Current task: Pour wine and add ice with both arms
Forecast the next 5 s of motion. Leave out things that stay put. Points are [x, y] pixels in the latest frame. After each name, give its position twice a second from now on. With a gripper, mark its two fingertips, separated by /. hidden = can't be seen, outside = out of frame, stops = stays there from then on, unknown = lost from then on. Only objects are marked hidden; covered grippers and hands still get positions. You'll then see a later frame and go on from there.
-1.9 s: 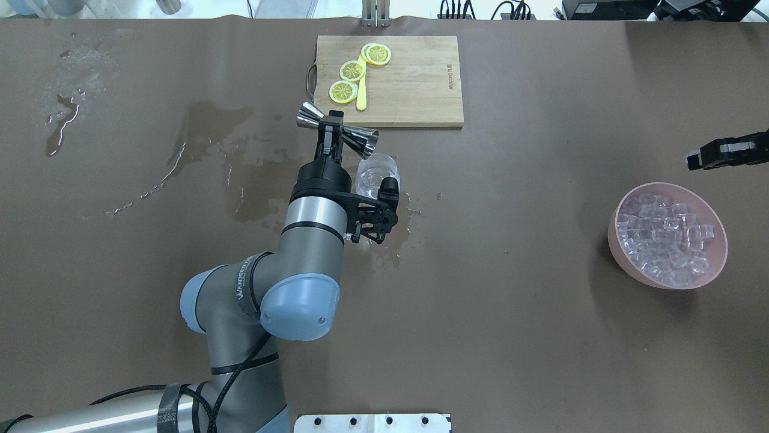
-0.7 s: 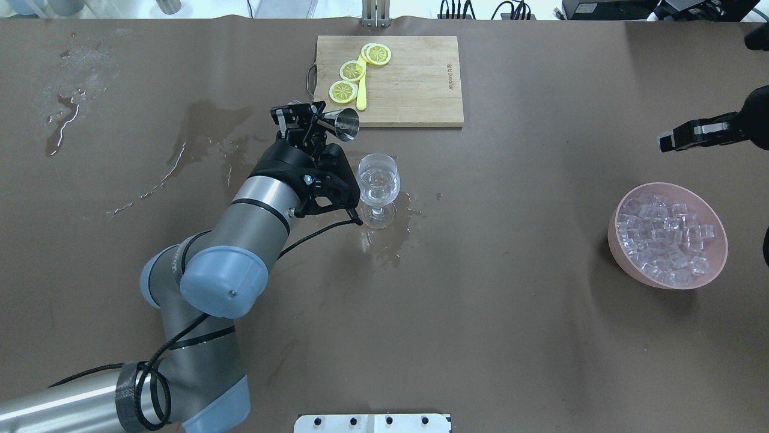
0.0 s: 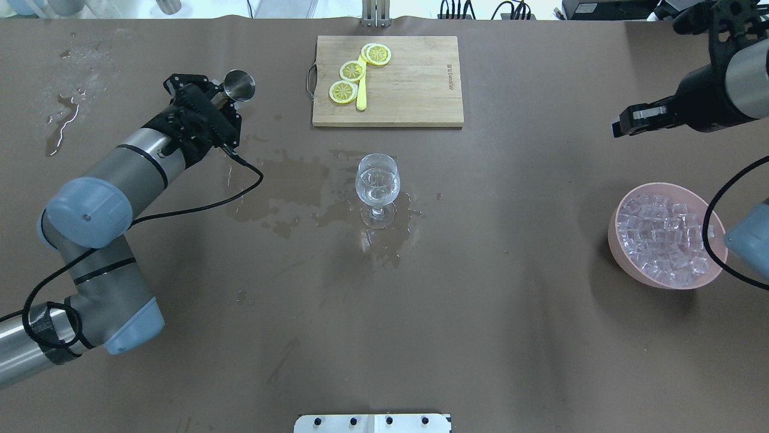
steel jigger: [238, 91] [175, 98] [107, 110] [63, 131] [32, 157] [27, 162] [31, 163] [34, 164] [37, 165] [45, 170] [50, 175]
clear ice cube: [616, 125] [554, 118] [483, 123] [424, 143] [373, 170] [367, 178] [361, 174] [356, 170] [350, 166] [370, 182] [377, 188]
robot's left gripper: [232, 83]/[240, 93] [177, 87]/[186, 96] [113, 103]/[123, 111] [59, 137]/[68, 144] [44, 154]/[53, 160] [40, 159]/[49, 165] [45, 160]/[54, 165] [47, 162]/[55, 167] [52, 162]/[60, 167] [57, 167]/[65, 171] [63, 171]/[71, 175]
robot's right gripper: [615, 130]/[627, 128] [550, 125]/[563, 123] [483, 134]/[495, 132] [422, 138]/[435, 135] [390, 166]/[403, 163] [386, 175]/[399, 171] [381, 169]/[393, 166] [376, 164]/[388, 160] [370, 163]/[387, 158] [369, 155]/[396, 148] [438, 121]/[469, 114]

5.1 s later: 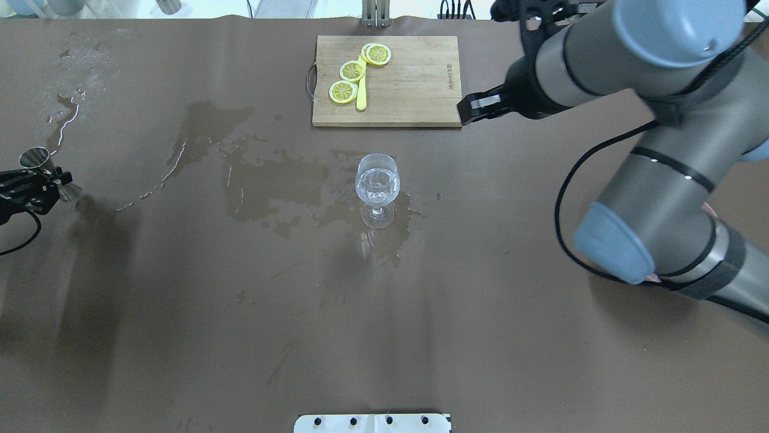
robot's left gripper: [63, 172]/[71, 176] [65, 175]/[72, 179] [66, 175]/[74, 179] [63, 172]/[79, 180] [51, 171]/[82, 188] [33, 195]/[64, 214] outside/[15, 214] outside outside outside outside
robot's right gripper: [463, 118]/[494, 111] [588, 108]/[623, 99] [698, 122]/[735, 115] outside outside outside outside outside outside outside outside

